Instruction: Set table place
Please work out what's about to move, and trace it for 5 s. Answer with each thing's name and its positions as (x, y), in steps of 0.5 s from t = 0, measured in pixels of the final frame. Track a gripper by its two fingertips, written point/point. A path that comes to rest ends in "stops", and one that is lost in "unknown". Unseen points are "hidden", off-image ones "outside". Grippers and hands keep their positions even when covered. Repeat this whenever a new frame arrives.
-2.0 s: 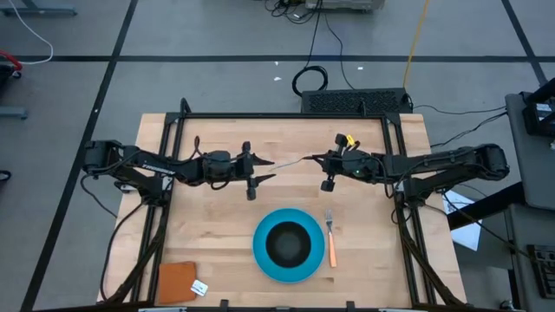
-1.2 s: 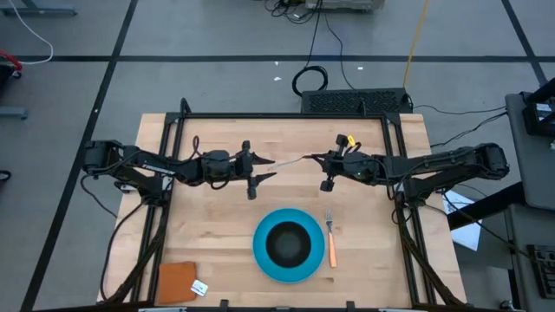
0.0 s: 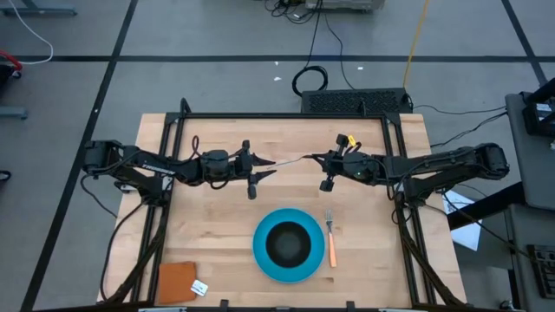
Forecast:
robot's right gripper: (312, 155)/(312, 155) (312, 156)/(312, 156) (312, 156)/(312, 156) (311, 157)/(311, 155) (309, 159)/(310, 157) (310, 160)/(310, 159) (311, 163)/(311, 162) (327, 167)/(327, 167) (335, 173)/(335, 173) (339, 166)/(339, 166) (341, 171)/(341, 171)

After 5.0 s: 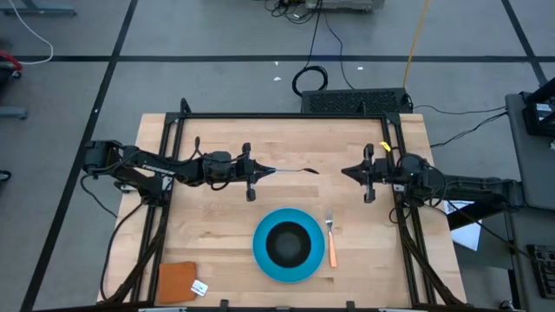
spoon with teal handle: (293, 170) (293, 168) (290, 178) (280, 176) (271, 185) (264, 180) (258, 171) (261, 188) (264, 209) (268, 224) (273, 234)
robot's left gripper: (275, 170)/(275, 171) (275, 169)/(275, 170) (272, 177)/(272, 177) (260, 176)/(260, 176) (251, 186)/(251, 186) (248, 182)/(248, 182) (237, 172)/(237, 172) (238, 186)/(238, 186) (249, 209)/(249, 209) (247, 212)/(247, 212) (257, 224)/(257, 225)

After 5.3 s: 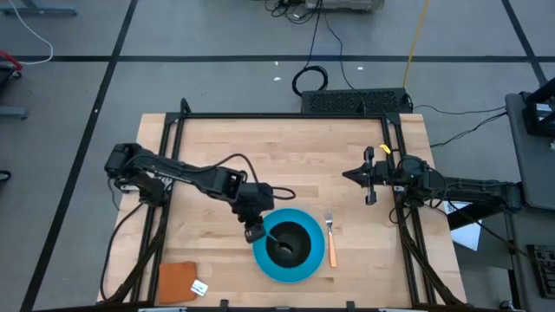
spoon with teal handle: (277, 240) (278, 238) (280, 236) (282, 235) (285, 241) (285, 241) (285, 241) (285, 241) (286, 242) stops
robot's left gripper: (261, 230)/(261, 230) (267, 224)/(267, 225) (267, 224)/(267, 224) (267, 224)/(267, 224) (268, 230)/(269, 230) (269, 230)/(269, 230) (268, 228)/(269, 229) (270, 227)/(270, 228) (270, 228)/(270, 230) (271, 231)/(272, 236) (274, 229)/(275, 235)

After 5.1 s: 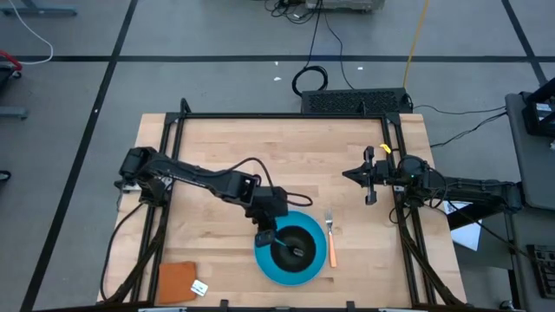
robot's left gripper: (276, 228)/(276, 233) (272, 190)/(272, 190) (252, 165)/(252, 165) (232, 161)/(232, 161) (232, 174)/(232, 174) (222, 175)/(222, 175) (216, 179)/(216, 179) (216, 184)/(216, 184) (215, 188)/(215, 188) (212, 189)/(212, 189) (212, 195)/(212, 195)
robot's right gripper: (342, 174)/(342, 174) (342, 174)/(342, 174) (344, 172)/(344, 172) (345, 169)/(345, 169) (346, 166)/(346, 166) (348, 166)/(348, 166) (352, 170)/(352, 170) (349, 177)/(349, 177) (352, 180)/(352, 180) stops

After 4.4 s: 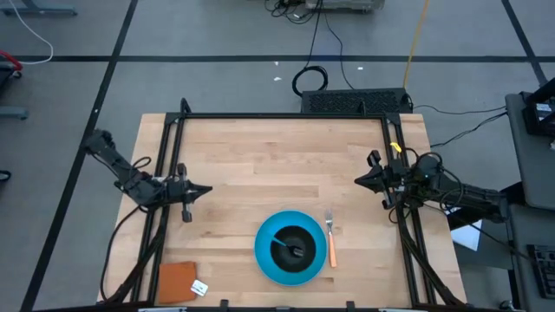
robot's left gripper: (213, 189)/(213, 189) (211, 192)/(211, 192) (216, 179)/(216, 179) (214, 181)/(214, 181) (213, 181)/(213, 181) (215, 178)/(215, 178) (218, 193)/(218, 193) (217, 198)/(217, 198) (218, 197)/(218, 197) (219, 192)/(218, 194) (217, 199)/(217, 200)

